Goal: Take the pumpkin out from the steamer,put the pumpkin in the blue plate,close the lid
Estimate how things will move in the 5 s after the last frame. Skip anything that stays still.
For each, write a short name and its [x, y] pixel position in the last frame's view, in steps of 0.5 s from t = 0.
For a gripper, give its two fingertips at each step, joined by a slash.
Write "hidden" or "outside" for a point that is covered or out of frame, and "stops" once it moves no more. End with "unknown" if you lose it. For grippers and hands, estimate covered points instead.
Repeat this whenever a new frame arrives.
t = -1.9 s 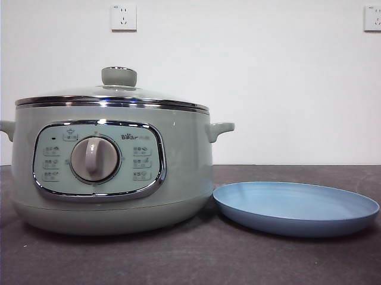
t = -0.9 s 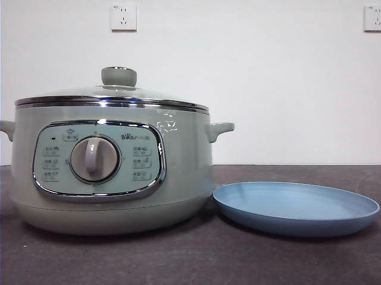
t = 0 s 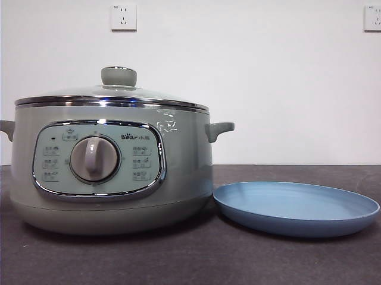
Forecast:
glass lid with knob: [113, 95] [113, 95] [113, 95] [113, 95] [113, 95] [113, 95] [100, 39] [62, 7] [19, 7] [7, 12] [6, 13]
left gripper: outside [33, 11]/[51, 0] [86, 38]/[117, 16] [109, 71]/[145, 57] [110, 80]/[141, 74] [110, 81]/[137, 78] outside outside outside outside outside
right gripper: outside outside outside outside outside outside [351, 0]/[371, 6] [278, 0]/[306, 35] [167, 24]/[214, 62] [95, 102]/[149, 119] [83, 161]/[128, 160]

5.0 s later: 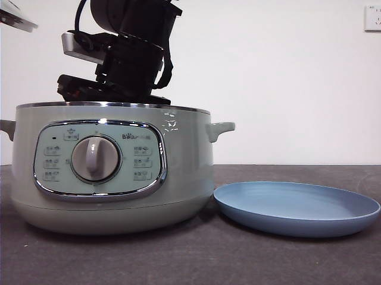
glass lid with knob: [6, 13] [9, 7] [36, 1] [38, 1] [39, 1] [66, 8] [100, 65] [110, 87] [114, 95] stops
orange pumpkin: hidden [215, 48] [314, 93] [300, 156] [293, 192] stops
left gripper: outside outside outside outside outside outside [107, 58]/[134, 58] [109, 73]/[134, 71] [112, 80]/[137, 79] [101, 84]/[140, 76] outside
right gripper: [83, 163]/[128, 162] [182, 49]/[225, 54] [275, 101]/[333, 87] [263, 161]/[317, 149] [255, 198]/[317, 189] [255, 109]/[314, 114] [286, 50]/[349, 57] [296, 36]/[360, 43] [299, 37]/[363, 43] [301, 38]/[365, 44] [316, 0]/[364, 1]

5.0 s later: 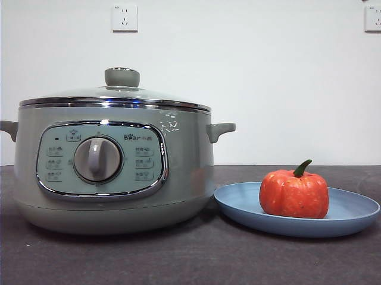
left gripper: outside outside [17, 27]/[6, 0] [15, 35]/[0, 0] outside outside outside outside outside outside outside
right gripper: [316, 0]/[364, 1] outside [357, 0]/[364, 20] [375, 0]/[367, 31] [380, 15]/[376, 52] [380, 24]/[380, 59] outside outside outside outside outside

